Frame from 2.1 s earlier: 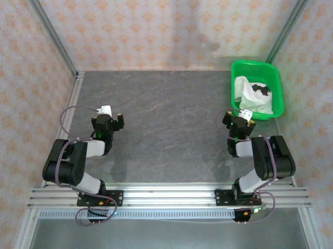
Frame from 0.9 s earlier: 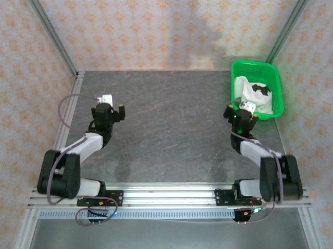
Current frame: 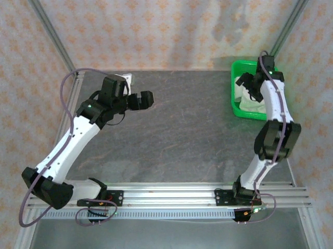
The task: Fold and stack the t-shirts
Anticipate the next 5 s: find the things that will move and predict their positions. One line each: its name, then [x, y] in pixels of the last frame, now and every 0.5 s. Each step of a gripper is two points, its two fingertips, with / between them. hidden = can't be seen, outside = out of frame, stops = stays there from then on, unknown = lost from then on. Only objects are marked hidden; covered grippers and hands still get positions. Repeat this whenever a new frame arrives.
white printed t-shirt: [253, 96] [253, 96] [253, 94] [233, 60] [210, 60] [193, 90] [178, 115] [178, 115] [178, 115] [173, 114] [168, 114]
robot's left gripper: [131, 98]/[150, 97] [125, 104]/[145, 103] [123, 105]/[143, 103] [115, 75]/[135, 70] [80, 51]/[104, 42] [97, 87]/[120, 82] [123, 124]/[142, 119] [138, 135]/[149, 130] [143, 137]/[150, 133] [146, 133]/[146, 133] [126, 110]/[126, 110]
robot's right gripper: [241, 85]/[254, 96] [243, 93]/[252, 97] [249, 90]/[249, 90] [256, 8]/[256, 8] outside [199, 85]/[199, 85] [210, 95]/[216, 106] [171, 129]/[183, 130] [161, 126]/[172, 126] [172, 119]/[172, 119] [177, 89]/[177, 90]

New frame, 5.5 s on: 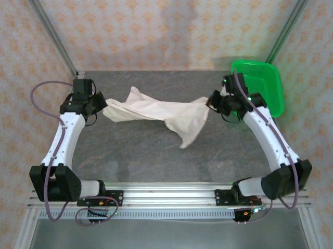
white printed t-shirt: [162, 113] [162, 123] [169, 127] [160, 137] [157, 137] stops
robot's left gripper: [100, 103]/[100, 103] [101, 122]/[101, 122] [92, 112]/[92, 112] [95, 121]/[95, 121] [85, 120]/[101, 110] [94, 128]/[107, 117] [90, 134]/[102, 121] [94, 133]/[105, 121] [101, 123]/[109, 113] [106, 122]/[112, 114] [106, 120]/[109, 116]
robot's right gripper: [208, 104]/[208, 104] [220, 132]/[221, 132] [221, 118]/[221, 118] [209, 110]/[212, 114] [214, 120]/[222, 128] [205, 158]/[211, 163] [205, 159]/[208, 162] [210, 146]/[210, 146] [212, 150]/[212, 150] stops

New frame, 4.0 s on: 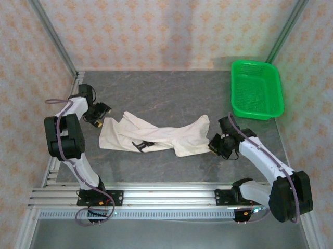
white printed t-shirt: [157, 136] [157, 136] [156, 136] [159, 126] [162, 100] [157, 80] [154, 78] [155, 86] [162, 50] [164, 72] [162, 100]
robot's left gripper: [101, 123]/[109, 113] [106, 122]/[112, 114] [106, 120]/[109, 116] [106, 116]/[106, 116] [85, 73]/[85, 73] [58, 44]/[58, 44] [49, 36]/[49, 36] [76, 16]/[76, 16] [76, 4]/[76, 4] [95, 70]/[95, 70] [95, 126]/[95, 126]
robot's right gripper: [212, 150]/[212, 150] [212, 150]/[212, 150] [212, 150]/[212, 150] [210, 120]/[210, 120] [222, 68]/[222, 68] [243, 32]/[243, 33] [258, 19]/[258, 19] [232, 17]/[232, 17] outside [233, 79]/[233, 79] [226, 134]/[226, 134]

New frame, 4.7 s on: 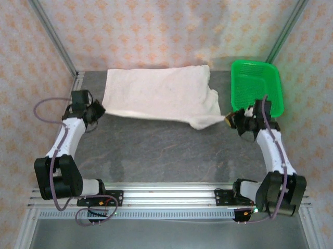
white printed t-shirt: [162, 95] [162, 103] [161, 111] [160, 119] stops
robot's left gripper: [101, 109]/[101, 109] [92, 138]/[92, 138] [91, 150]/[91, 150] [91, 139]/[91, 139] [85, 144]/[97, 133] [87, 149]/[99, 133] [91, 154]/[103, 138] [95, 148]/[104, 133] [96, 144]/[103, 130] [98, 138]/[103, 126] [99, 135]/[102, 128]
robot's right gripper: [226, 118]/[226, 118] [225, 140]/[225, 141] [224, 145]/[224, 145] [224, 134]/[224, 134] [221, 132]/[227, 142] [220, 146]/[227, 158] [216, 149]/[222, 161] [214, 138]/[220, 150] [214, 131]/[218, 139] [213, 131]/[216, 137] [213, 135]/[213, 136]

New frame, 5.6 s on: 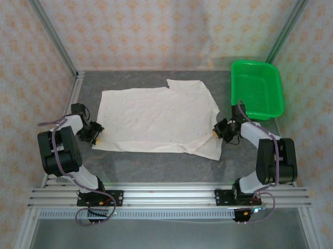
robot's left gripper: [98, 140]/[102, 133] [97, 143]/[101, 136] [99, 141]/[100, 139] [97, 137]/[97, 136] [94, 127]/[94, 127] [94, 124]/[94, 124] [96, 124]/[96, 124] [97, 123]/[97, 123] [98, 125]/[98, 124] [90, 114]/[98, 101] [104, 138]/[113, 126]
robot's right gripper: [214, 133]/[214, 133] [214, 132]/[214, 132] [214, 132]/[214, 132] [215, 127]/[215, 127] [216, 118]/[216, 118] [215, 110]/[215, 110] [214, 107]/[214, 107] [212, 106]/[212, 106] [211, 104]/[211, 104] [212, 93]/[220, 101] [211, 132]/[219, 140]

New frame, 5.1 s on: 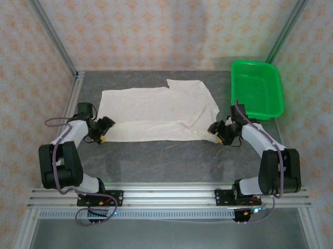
white printed t-shirt: [160, 114] [160, 114] [159, 114] [159, 114] [160, 118] [160, 126] [159, 130] stops
robot's left gripper: [105, 137]/[113, 126] [105, 137]/[112, 127] [103, 137]/[111, 127] [103, 137]/[111, 128] [102, 139]/[110, 130] [101, 152]/[110, 142] [97, 149]/[108, 136] [106, 126]/[122, 116] [114, 129]/[132, 122] stops
robot's right gripper: [210, 132]/[217, 139] [216, 137]/[216, 138] [217, 134]/[221, 137] [211, 141]/[213, 142] [222, 143]/[222, 144] [228, 152]/[228, 152] [224, 135]/[233, 142] [188, 138]/[196, 143] [188, 142]/[195, 147] [189, 145]/[193, 147] [187, 138]/[188, 138]

